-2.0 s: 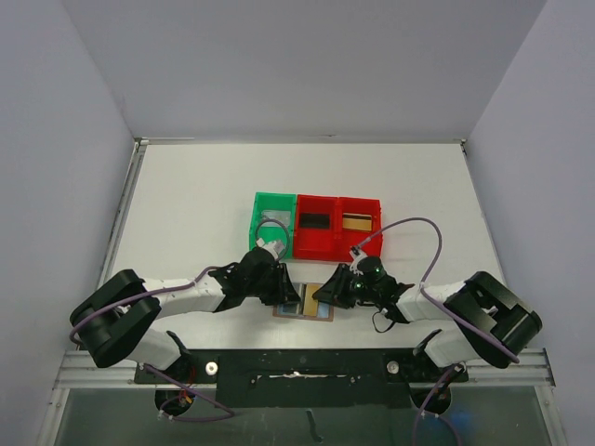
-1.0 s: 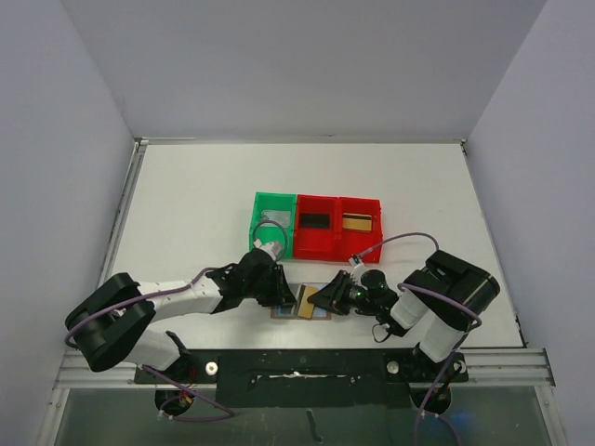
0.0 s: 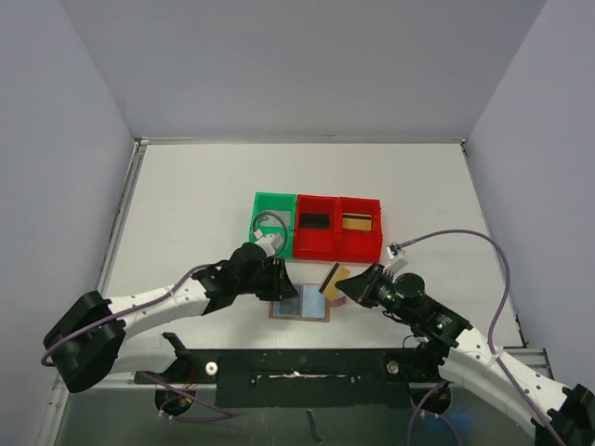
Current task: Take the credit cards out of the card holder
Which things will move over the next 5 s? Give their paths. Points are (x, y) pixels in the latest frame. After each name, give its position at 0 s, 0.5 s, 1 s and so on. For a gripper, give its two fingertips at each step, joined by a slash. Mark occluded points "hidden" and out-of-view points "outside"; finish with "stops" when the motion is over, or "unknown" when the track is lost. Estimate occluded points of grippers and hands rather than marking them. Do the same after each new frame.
gold credit card: (335, 282) (357, 258) (381, 234) (368, 220) (357, 217) (353, 222) hidden hidden hidden (360, 220) (360, 220)
robot's left gripper: (293, 293)/(298, 294) (275, 269)/(291, 272) (233, 245)/(258, 245) (214, 244)/(240, 245) (210, 246)/(237, 246) stops
robot's right gripper: (336, 284)/(336, 284) (358, 256)/(358, 256) (381, 236)/(381, 236) (375, 225)/(375, 225) (359, 216)/(359, 216) (363, 216)/(363, 216) (363, 219)/(363, 219) (360, 220)/(361, 218) (359, 225)/(360, 221) (358, 215)/(367, 205) (377, 193)/(410, 192)

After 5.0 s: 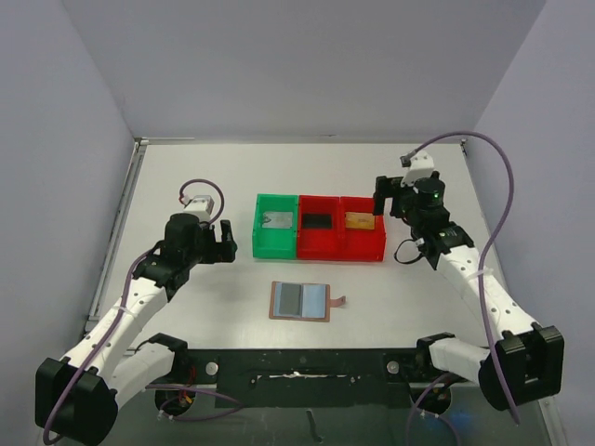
brown card holder: (300, 302) (300, 302) (300, 302) (300, 302) (300, 302) (300, 302) (300, 302) (298, 302) (290, 301) (284, 301) (286, 303)
black credit card: (290, 300) (290, 300) (290, 300) (290, 300) (290, 300) (290, 300) (290, 300) (289, 300) (281, 299) stops
robot's left gripper: (209, 245)/(235, 245) (210, 245)/(237, 246) (209, 246)/(236, 247) (200, 245)/(228, 243) (200, 244)/(228, 242) (199, 243)/(227, 241) (198, 242)/(226, 240) (199, 242)/(227, 240) (199, 243)/(227, 241) (222, 250)/(246, 248) (259, 289)/(274, 287)
robot's right gripper: (375, 194)/(407, 192) (372, 214)/(395, 224) (310, 268)/(332, 273) (276, 278)/(303, 281) (284, 286)/(306, 288) (280, 285)/(305, 288) (282, 289)/(301, 290) (290, 288)/(300, 290) (288, 288)/(288, 288) stops

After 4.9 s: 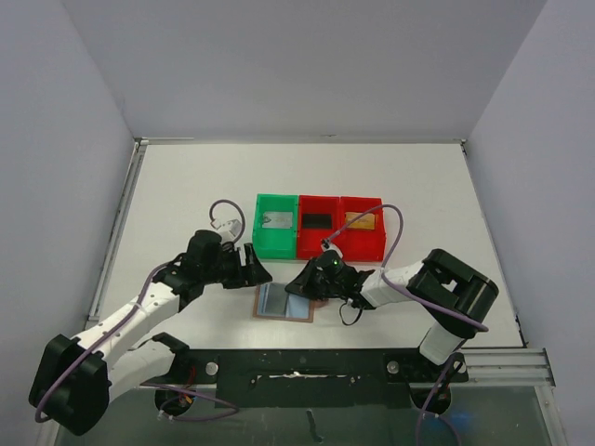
robot's left gripper: (255, 279)/(271, 277) (261, 290)/(275, 287) (263, 292)/(276, 289) (264, 296)/(276, 293) (252, 284)/(266, 280) (236, 276)/(251, 272) (234, 277)/(249, 272) (247, 280)/(258, 276) (269, 290)/(277, 288) (274, 302)/(282, 301) (280, 304)/(285, 303)
robot's right gripper: (287, 290)/(287, 290) (290, 292)/(290, 292) (290, 292)/(290, 292) (292, 294)/(292, 294) (290, 292)/(298, 295) (285, 292)/(295, 294) (286, 300)/(292, 300) (293, 300)/(293, 300) stops

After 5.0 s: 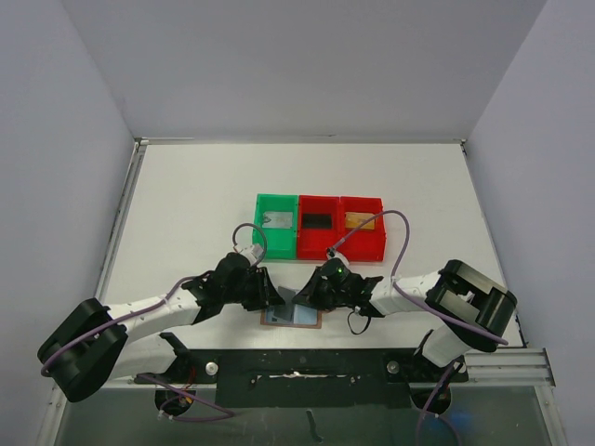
black credit card: (285, 303) (287, 303) (294, 304) (305, 307) stops
robot's left gripper: (280, 304)/(285, 303) (281, 304)/(285, 304) (289, 304)/(295, 303) (304, 297)/(317, 299) (285, 296)/(299, 295) (267, 291)/(285, 284) (267, 288)/(285, 281) (276, 299)/(290, 294) (285, 305)/(296, 302) (293, 308)/(300, 306) (295, 308)/(298, 307)
robot's right gripper: (294, 301)/(294, 301) (293, 293)/(297, 295) (319, 286)/(328, 290) (327, 282)/(339, 288) (324, 289)/(333, 293) (307, 293)/(313, 296) (307, 300)/(312, 302) stops

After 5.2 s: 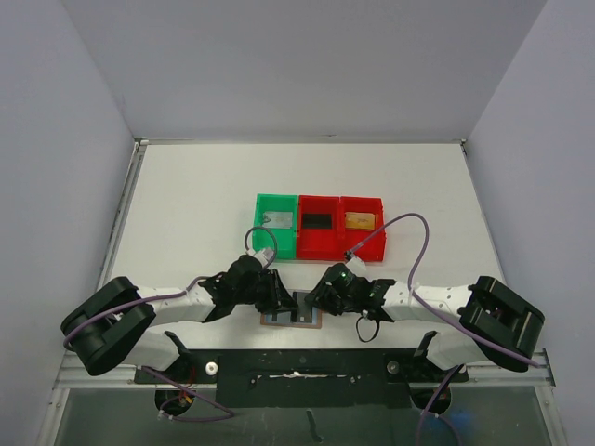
black credit card: (301, 307) (301, 307) (301, 307) (301, 307) (298, 307) (295, 306) (295, 306) (294, 305) (294, 305) (293, 305) (287, 303)
robot's left gripper: (296, 308)/(298, 307) (293, 309)/(298, 307) (293, 310)/(301, 308) (287, 305)/(296, 303) (288, 305)/(297, 303) (287, 309)/(291, 308) (289, 309)/(289, 309) (288, 307)/(288, 307) (287, 308)/(288, 308) (289, 309)/(289, 309) (284, 306)/(284, 306)

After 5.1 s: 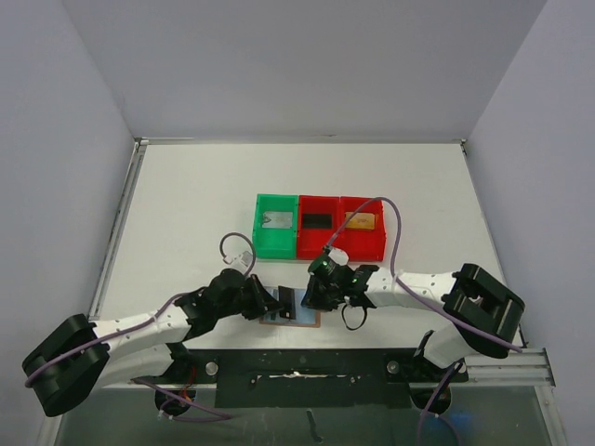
black credit card: (286, 303) (276, 292) (263, 290) (264, 287) (273, 285) (283, 280) (297, 279) (308, 278) stops
robot's left gripper: (283, 306)/(283, 306) (279, 298)/(279, 298) (258, 292)/(258, 292) (262, 293)/(262, 293) (270, 289)/(270, 289) (279, 285)/(279, 285) (301, 283)/(301, 283) (303, 283)/(303, 283) stops
robot's right gripper: (302, 304)/(306, 305) (290, 291)/(294, 291) (282, 293)/(286, 294) (293, 296)/(300, 298) (300, 279)/(317, 284) (321, 266)/(342, 275) (327, 265)/(340, 272) (326, 270)/(338, 273) (319, 272)/(327, 272) (314, 272)/(317, 272) (313, 274)/(315, 274)

